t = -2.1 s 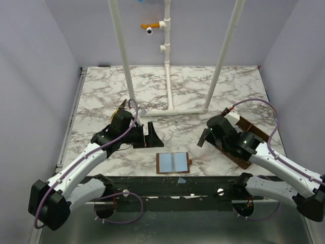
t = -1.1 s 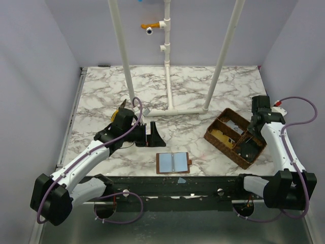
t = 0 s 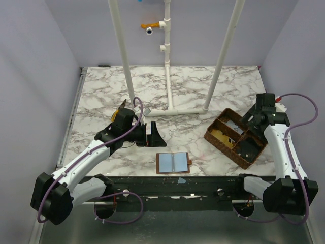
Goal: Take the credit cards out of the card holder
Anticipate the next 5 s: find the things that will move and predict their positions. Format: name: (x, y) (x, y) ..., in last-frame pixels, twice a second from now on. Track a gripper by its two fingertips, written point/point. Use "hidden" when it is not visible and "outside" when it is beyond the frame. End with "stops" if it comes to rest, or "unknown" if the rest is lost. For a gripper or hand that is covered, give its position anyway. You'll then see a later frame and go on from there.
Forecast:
robot's left gripper: (155, 144)/(166, 144) (155, 144)/(166, 144) (154, 145)/(166, 145) (153, 145)/(165, 145) (150, 145)/(162, 145) (144, 146)/(158, 144) (138, 146)/(152, 143) (135, 149)/(149, 145) (135, 149)/(149, 145) (136, 151)/(150, 147) (142, 154)/(149, 152)
robot's right gripper: (246, 124)/(261, 137) (240, 121)/(255, 133) (231, 119)/(246, 130) (212, 118)/(228, 128) (183, 129)/(201, 134) (169, 136)/(187, 139) (157, 149)/(175, 149) (158, 160)/(172, 159) (163, 164)/(173, 163) (168, 163)/(169, 163) (169, 163)/(169, 163)

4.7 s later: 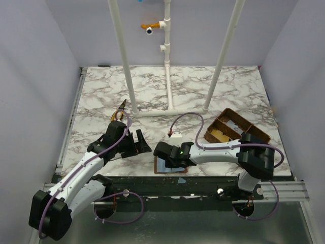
robot's left gripper: (138, 153)/(151, 149) (145, 155)/(149, 153) (153, 161)/(154, 161) (156, 164)/(156, 164) (157, 165)/(157, 165) (158, 165)/(158, 165) (158, 166)/(158, 166) (164, 162)/(164, 162) (157, 157)/(157, 157) stops
robot's right gripper: (169, 163)/(169, 163) (169, 163)/(169, 163) (168, 163)/(168, 163) (168, 163)/(168, 163) (168, 163)/(168, 163) (168, 163)/(168, 163) (165, 161)/(168, 162) (161, 158)/(172, 159) (159, 157)/(172, 158) (162, 162)/(176, 160) (165, 161)/(174, 160)

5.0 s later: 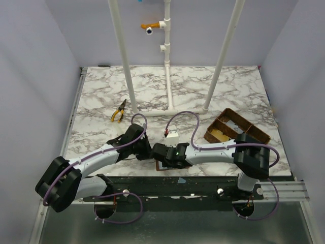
robot's right gripper: (166, 161)/(172, 160) (171, 160)/(171, 160) (175, 161)/(175, 161) (171, 163)/(171, 163) (170, 163)/(170, 163) (170, 163)/(170, 163) (169, 163)/(169, 163) (169, 163)/(169, 163) (173, 152)/(179, 154) (169, 156)/(175, 157) (175, 160)/(176, 160)

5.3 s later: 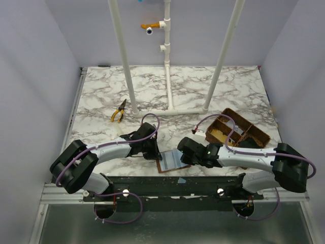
robot's right gripper: (182, 158)/(183, 158) (169, 157)/(173, 157) (171, 158)/(176, 159) (170, 160)/(173, 161) (171, 162)/(172, 162) (172, 162)/(172, 162) (172, 159)/(174, 160) (173, 154)/(179, 157) (164, 158)/(173, 157) (166, 162)/(177, 159) (166, 164)/(177, 160)

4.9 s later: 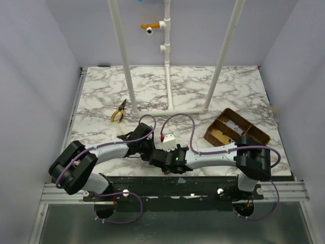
brown card holder with blue sleeves: (175, 160) (177, 160) (181, 159) (180, 158) (180, 162) stops
silver credit card: hidden hidden hidden (181, 159) (184, 161) (187, 163) (188, 164) (188, 164) (188, 164) stops
robot's left gripper: (160, 160)/(160, 160) (160, 159)/(160, 159) (160, 159)/(160, 159) (159, 156)/(159, 156) (168, 157)/(168, 157) (166, 155)/(166, 155) (175, 156)/(175, 156) (175, 159)/(175, 159) (175, 161)/(175, 161) (178, 161)/(178, 161) (177, 164)/(179, 164)
robot's right gripper: (165, 164)/(177, 160) (169, 163)/(175, 161) (174, 159)/(176, 158) (176, 157)/(177, 158) (180, 158)/(182, 159) (187, 161)/(189, 162) (191, 161)/(196, 163) (187, 156)/(191, 157) (191, 163)/(193, 164) (189, 164)/(189, 164) (187, 164)/(188, 164)

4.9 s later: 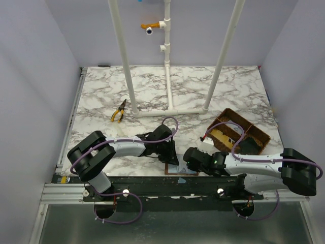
silver credit card: (185, 164) (185, 164) (181, 164) (174, 160) (169, 154) (168, 144) (172, 144) (173, 143) (177, 143) (184, 139) (197, 127)
robot's left gripper: (177, 164)/(179, 164) (178, 164)/(178, 164) (175, 162)/(175, 162) (170, 160)/(170, 160) (166, 154)/(166, 154) (165, 145)/(165, 145) (168, 144)/(168, 144) (168, 144)/(168, 144) (160, 143)/(169, 141) (150, 138)/(163, 136) (146, 132)/(161, 128)
robot's right gripper: (188, 164)/(188, 164) (187, 164)/(187, 164) (187, 163)/(187, 163) (187, 163)/(187, 163) (180, 158)/(193, 161) (174, 141)/(185, 145) (171, 141)/(176, 142) (174, 141)/(174, 141) (177, 139)/(177, 139) (185, 137)/(185, 137) (193, 125)/(193, 125)

